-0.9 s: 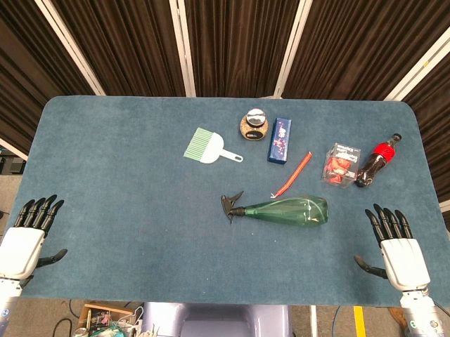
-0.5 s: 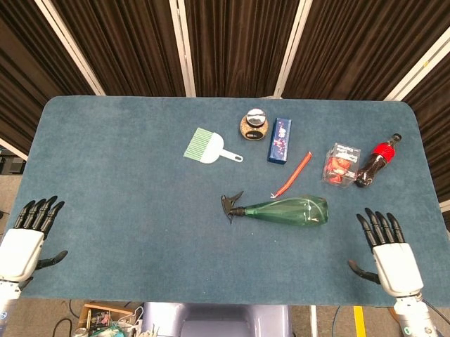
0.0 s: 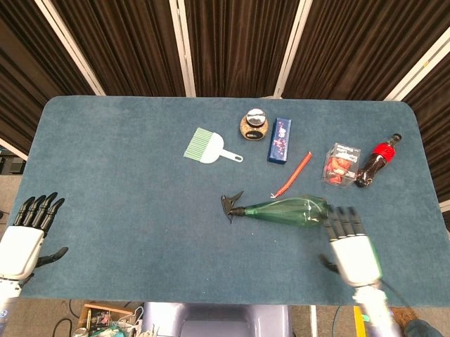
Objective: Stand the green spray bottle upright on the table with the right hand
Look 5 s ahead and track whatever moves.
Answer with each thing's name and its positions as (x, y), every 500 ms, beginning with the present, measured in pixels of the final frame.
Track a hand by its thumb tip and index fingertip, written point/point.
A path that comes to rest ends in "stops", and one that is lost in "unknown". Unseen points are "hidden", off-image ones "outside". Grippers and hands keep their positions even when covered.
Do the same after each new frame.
green spray bottle: (281, 210) (281, 210) (281, 210) (281, 210) (284, 209) (276, 198) (252, 199) (271, 194) (285, 192) (291, 198) (295, 199)
left robot hand: (67, 249)/(63, 199) (58, 249)/(52, 199) (56, 248)/(49, 198) (53, 245)/(45, 195) (53, 243)/(45, 192) (51, 244)/(41, 194) (51, 248)/(41, 197) (55, 250)/(48, 198) (60, 251)/(54, 200) (63, 251)/(59, 201) (64, 252)/(61, 201)
right robot hand: (320, 256)/(324, 215) (288, 251)/(280, 215) (273, 233)/(262, 206) (263, 220)/(254, 201) (260, 215)/(252, 199) (256, 211)/(249, 194) (244, 210)/(244, 187) (265, 204)/(273, 169) (280, 202)/(294, 162) (286, 204)/(302, 167) (290, 204)/(307, 168)

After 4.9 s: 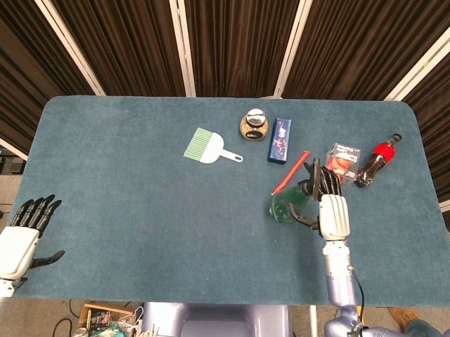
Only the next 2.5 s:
right robot hand: (290, 204)/(307, 168) (292, 207)/(307, 169) (295, 208)/(314, 167) (317, 206)/(337, 164) (368, 230)/(391, 191) (383, 241)/(405, 201)

